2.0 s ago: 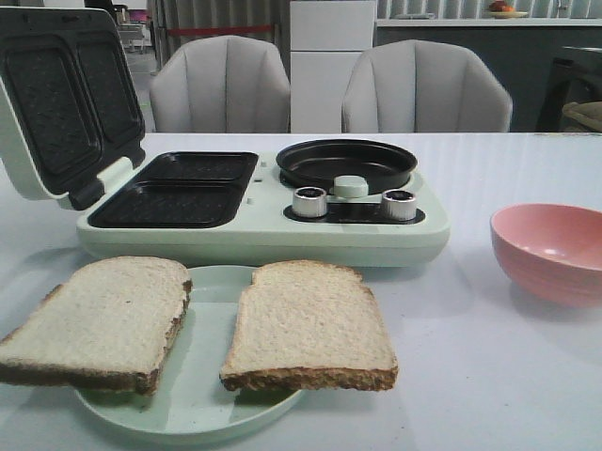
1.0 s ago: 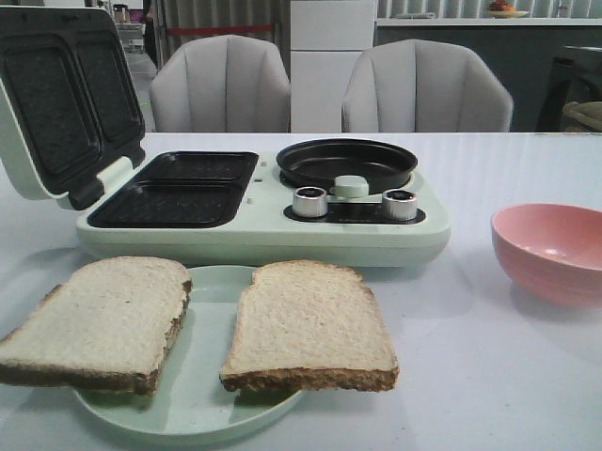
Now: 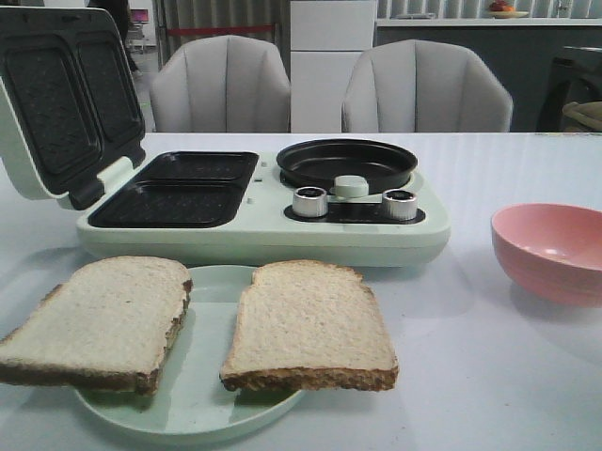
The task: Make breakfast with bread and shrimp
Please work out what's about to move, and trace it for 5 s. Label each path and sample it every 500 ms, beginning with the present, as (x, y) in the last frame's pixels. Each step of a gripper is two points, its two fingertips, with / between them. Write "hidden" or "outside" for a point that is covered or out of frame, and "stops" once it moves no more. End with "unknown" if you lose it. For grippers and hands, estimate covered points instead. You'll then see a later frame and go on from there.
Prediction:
bread slice with dark crust: (99, 322) (99, 322) (99, 322) (99, 322) (99, 322) (99, 322) (99, 322) (100, 321) (104, 310) (105, 256) (139, 99)
robot's left gripper: outside outside outside outside outside outside (30, 275)/(13, 365) (40, 296)/(25, 368) (35, 313)/(29, 344) (13, 226)/(12, 253) outside/(28, 24)

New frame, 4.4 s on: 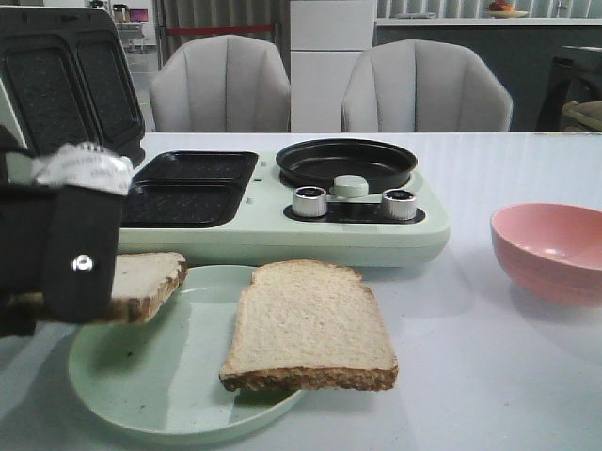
bread slice with dark crust: (100, 288) (135, 96) (161, 115) (186, 134) (193, 141) (197, 147) (198, 152) stops
robot's left gripper: (16, 260)/(13, 288) (17, 15)/(23, 44) (89, 41)/(93, 64) (136, 91)/(139, 108) (156, 104)/(159, 119) (164, 105)/(171, 137) (147, 69)/(163, 107) outside/(77, 0) outside outside outside

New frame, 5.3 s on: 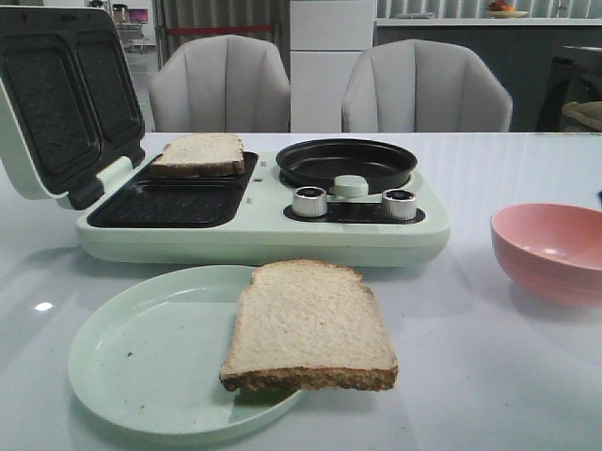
bread slice with golden crust: (309, 326) (309, 326) (309, 326) (305, 327) (321, 281) (206, 110) (165, 176) (180, 188) stops
robot's right gripper: outside (414, 318)/(495, 365) (340, 341)/(411, 379) (322, 352)/(370, 378) (331, 268)/(358, 284) (221, 89)/(247, 108) (160, 159)/(190, 178) (211, 70)/(265, 95) outside outside outside

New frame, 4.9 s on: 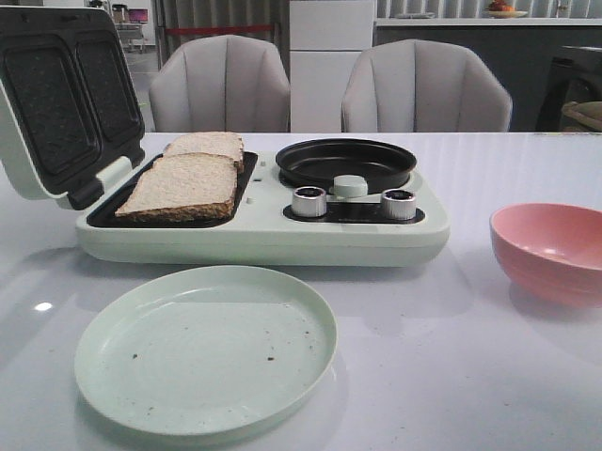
mint green sandwich maker lid: (68, 105) (68, 105) (68, 105) (68, 105) (72, 105) (95, 104) (149, 137) (172, 168) stops
robot's left gripper: outside outside outside outside outside outside (56, 33)/(64, 23) (133, 28)/(143, 19) outside outside outside

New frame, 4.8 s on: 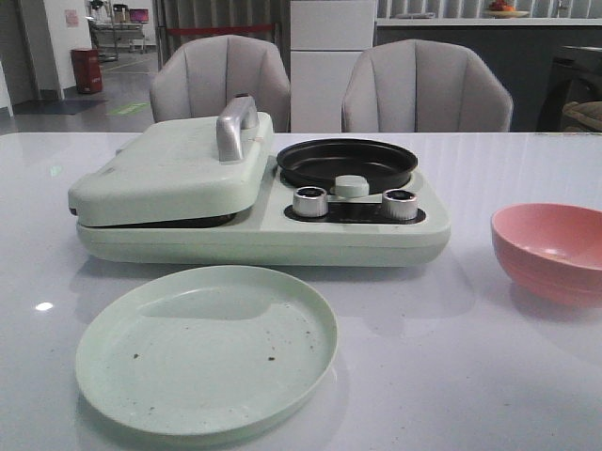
pink bowl: (559, 254) (559, 254) (559, 254) (559, 254) (559, 254) (559, 254) (556, 254) (555, 222) (550, 44) (484, 23) (416, 23)
orange shrimp: hidden hidden hidden hidden hidden hidden hidden (549, 230) (533, 52) (467, 40) (410, 54)

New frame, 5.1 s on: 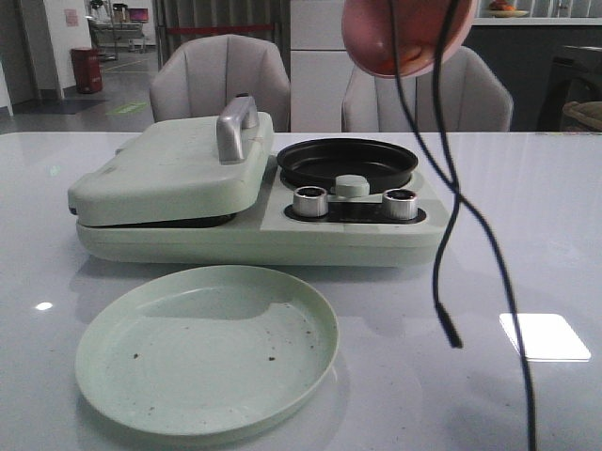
pink bowl: (408, 23) (389, 8) (378, 12) (474, 19) (575, 162) (570, 253) (571, 258) stops
orange shrimp: (403, 56) (371, 56) (350, 125) (344, 171) stops

